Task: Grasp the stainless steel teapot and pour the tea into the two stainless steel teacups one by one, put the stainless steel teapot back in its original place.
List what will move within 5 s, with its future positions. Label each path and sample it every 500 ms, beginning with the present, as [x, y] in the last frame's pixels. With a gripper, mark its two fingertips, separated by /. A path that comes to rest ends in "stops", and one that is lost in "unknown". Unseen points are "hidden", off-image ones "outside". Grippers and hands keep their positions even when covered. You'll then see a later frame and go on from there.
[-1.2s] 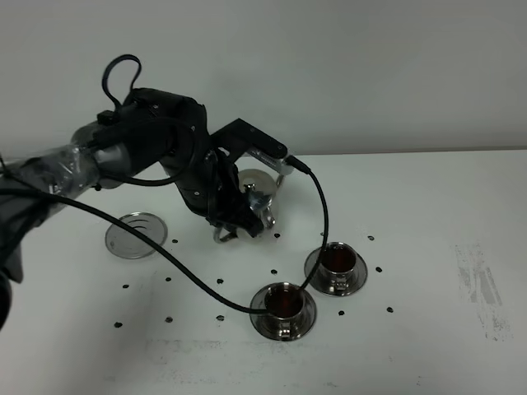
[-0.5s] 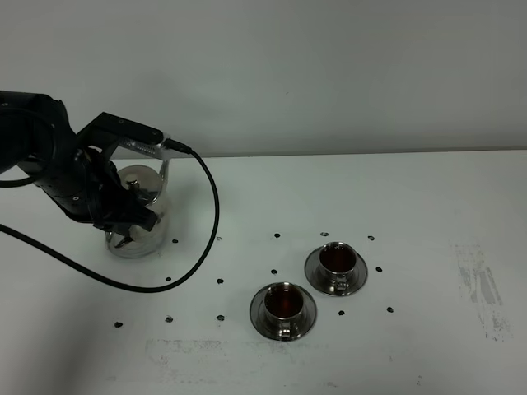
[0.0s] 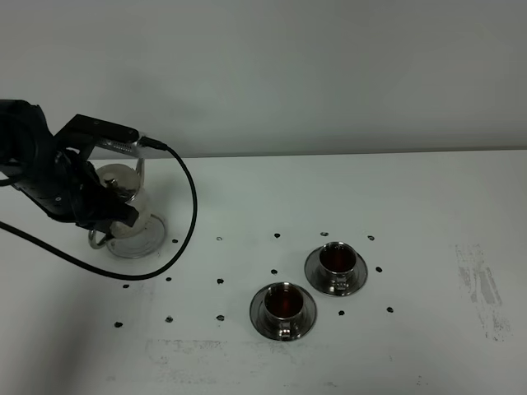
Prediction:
stainless steel teapot: [120, 202] [129, 212] [133, 217] stops
black robot gripper: [111, 228]/[100, 222] [120, 236]/[109, 231] [124, 240]/[113, 235] [125, 241]/[114, 235] [127, 242]/[115, 236] [124, 241]/[111, 235] [126, 234]/[108, 228] [118, 209]/[100, 206] outside outside outside

